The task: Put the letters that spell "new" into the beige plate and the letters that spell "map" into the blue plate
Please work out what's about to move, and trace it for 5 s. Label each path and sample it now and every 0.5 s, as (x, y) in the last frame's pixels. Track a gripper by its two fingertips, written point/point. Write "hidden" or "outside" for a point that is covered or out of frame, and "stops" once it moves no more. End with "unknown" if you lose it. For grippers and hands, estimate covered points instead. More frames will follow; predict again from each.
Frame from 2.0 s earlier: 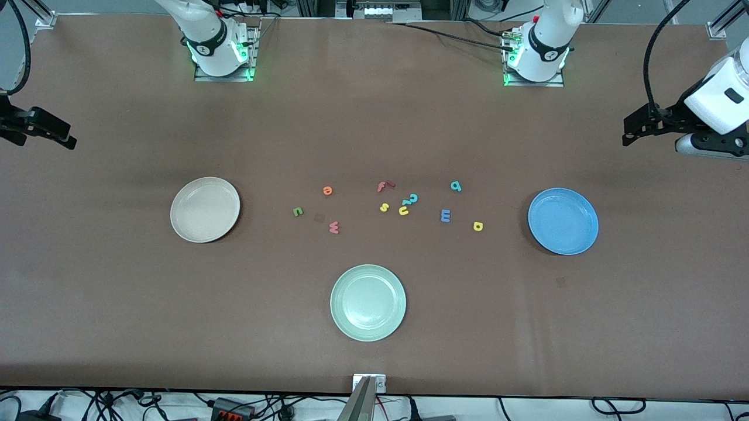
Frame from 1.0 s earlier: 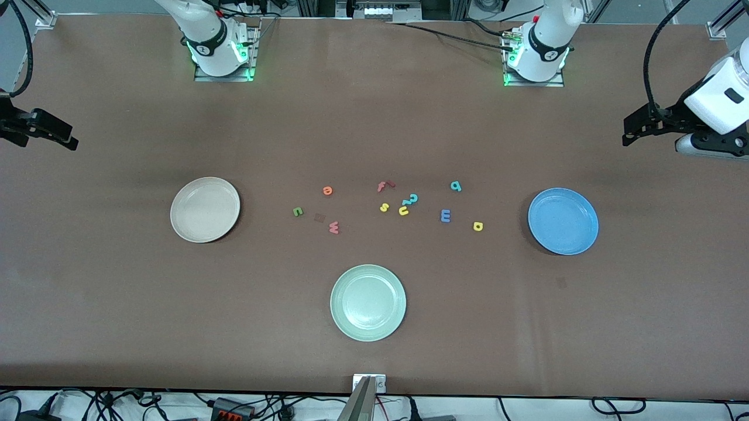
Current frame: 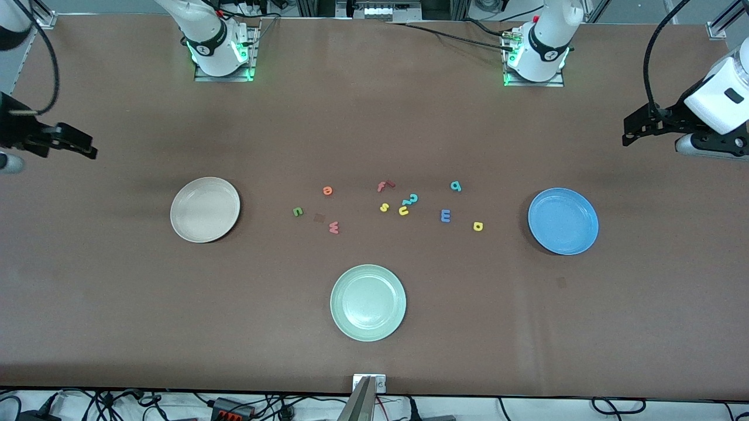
robot's left gripper: (625, 142)/(673, 147) (625, 142)/(673, 147) (624, 141)/(673, 146) (624, 141)/(672, 146) (620, 139)/(668, 145) (571, 143)/(614, 153) (522, 183)/(560, 191) (476, 213)/(508, 223) (470, 217)/(496, 227) (470, 224)/(488, 231) (474, 228)/(482, 232)
robot's right gripper: (52, 155)/(95, 156) (135, 193)/(174, 188) (221, 216)/(255, 210) (273, 220)/(303, 212) (283, 222)/(307, 215) (285, 219)/(306, 214) (288, 215)/(306, 210) (295, 213)/(303, 211) (247, 226)/(256, 225) (205, 213)/(213, 213) (198, 212)/(218, 212)

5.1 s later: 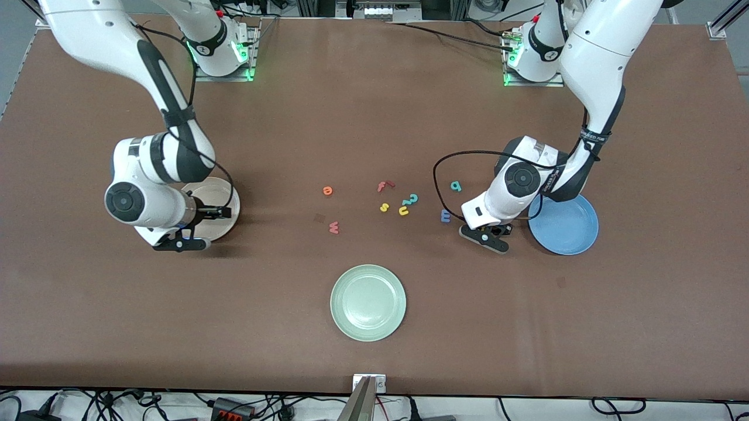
robot's left gripper: (474, 228)/(483, 232) (495, 228)/(505, 232) (545, 231)/(554, 234) (541, 221)/(558, 226) (504, 218)/(535, 228) (448, 210)/(478, 218) (432, 212)/(459, 218) (443, 216)/(453, 219) (467, 216)/(476, 218) (523, 212)/(533, 212) (557, 212)/(566, 213)
robot's right gripper: (198, 215)/(225, 215) (261, 210)/(292, 204) (306, 199)/(332, 192) (315, 197)/(338, 191) (316, 195)/(339, 190) (318, 193)/(339, 190) (323, 192)/(334, 190) (313, 200)/(322, 199) (241, 215)/(251, 217) (199, 208)/(208, 210) (190, 206)/(200, 207)

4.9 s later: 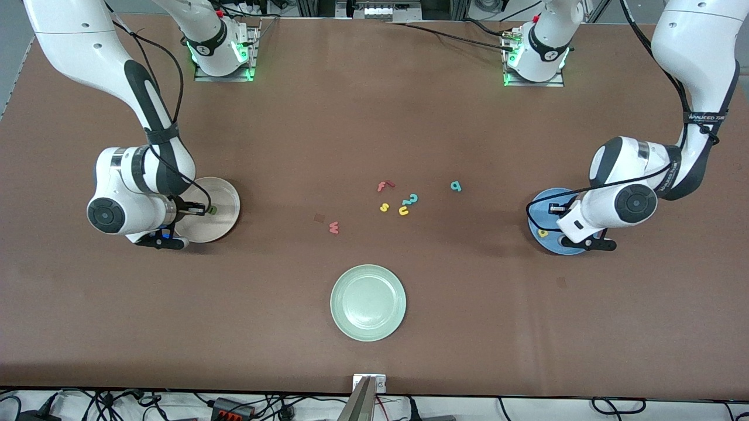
robot's left gripper: (558, 212)/(567, 213) (548, 208)/(566, 211) (506, 190)/(537, 200) (461, 185)/(492, 181) (445, 183)/(467, 179) (449, 189)/(468, 186) (446, 186)/(460, 184) (447, 185)/(456, 184) (459, 188)/(467, 186) (521, 201)/(531, 201) (550, 214)/(560, 214)
robot's right gripper: (190, 206)/(199, 207) (180, 220)/(207, 222) (260, 227)/(293, 223) (307, 231)/(338, 230) (319, 226)/(345, 228) (325, 226)/(343, 227) (332, 225)/(341, 226) (306, 232)/(315, 234) (252, 215)/(261, 217) (220, 194)/(229, 195) (219, 196)/(227, 197)

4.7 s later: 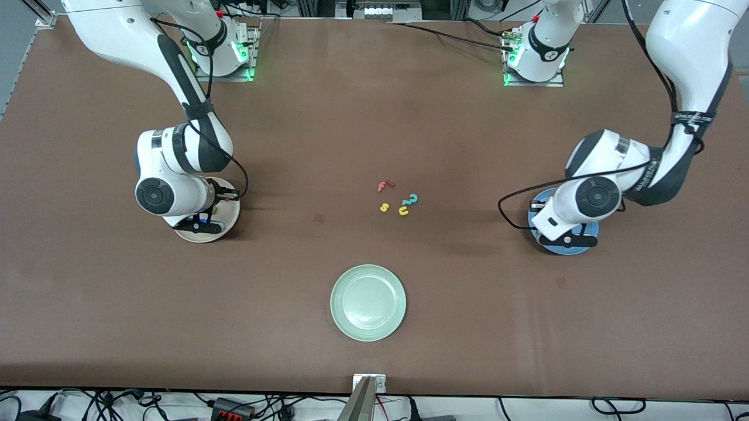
robot's left gripper: (546, 209)/(556, 209) (553, 216)/(563, 217) (546, 217)/(571, 219) (551, 215)/(589, 220) (546, 202)/(586, 209) (594, 178)/(641, 181) (624, 150)/(672, 156) (613, 138)/(661, 145) stops
robot's right gripper: (221, 192)/(229, 193) (218, 199)/(227, 201) (194, 203)/(225, 207) (129, 204)/(167, 211) (54, 203)/(96, 209) (3, 183)/(50, 187) (4, 175)/(52, 179) (24, 150)/(70, 154) (31, 142)/(77, 145) stops

